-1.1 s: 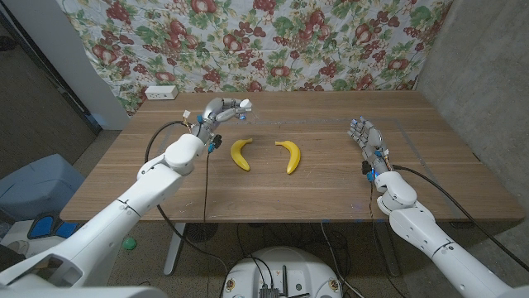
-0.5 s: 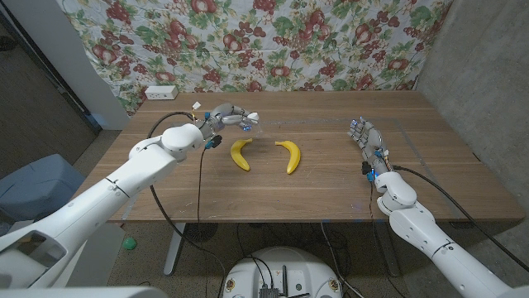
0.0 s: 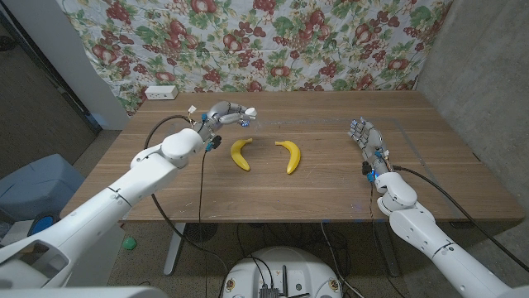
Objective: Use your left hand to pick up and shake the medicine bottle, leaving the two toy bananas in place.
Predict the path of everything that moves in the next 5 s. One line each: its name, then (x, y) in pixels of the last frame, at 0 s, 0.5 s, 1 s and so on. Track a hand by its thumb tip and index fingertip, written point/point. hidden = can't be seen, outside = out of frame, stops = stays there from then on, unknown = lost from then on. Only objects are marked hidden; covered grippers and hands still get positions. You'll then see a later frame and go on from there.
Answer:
clear medicine bottle with white cap: (255, 120) (246, 104) (244, 103) (247, 111) (252, 117) (256, 122) (259, 127) (261, 131) (263, 135) (265, 138) (267, 142)
left robot hand: (255, 118)/(253, 112) (245, 103)/(241, 98) (242, 103)/(239, 97) (248, 109)/(245, 103) (253, 115)/(251, 109) (255, 121)/(255, 114) (257, 124)/(259, 118) (257, 128)/(261, 122) (259, 133)/(262, 126) (261, 137)/(264, 129) (263, 140)/(266, 133)

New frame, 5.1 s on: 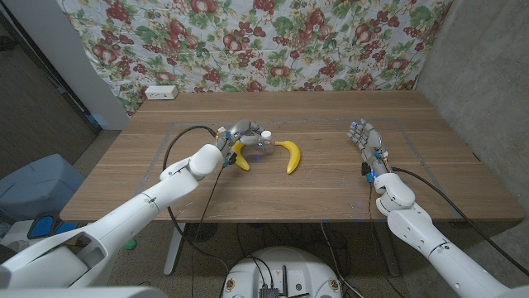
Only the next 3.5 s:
left robot hand: (264, 141)/(266, 133) (265, 143)/(267, 136) (266, 143)/(267, 137) (266, 144)/(267, 138) (264, 144)/(265, 138) (264, 141)/(263, 129) (272, 134)/(262, 118) (269, 121)/(261, 107)

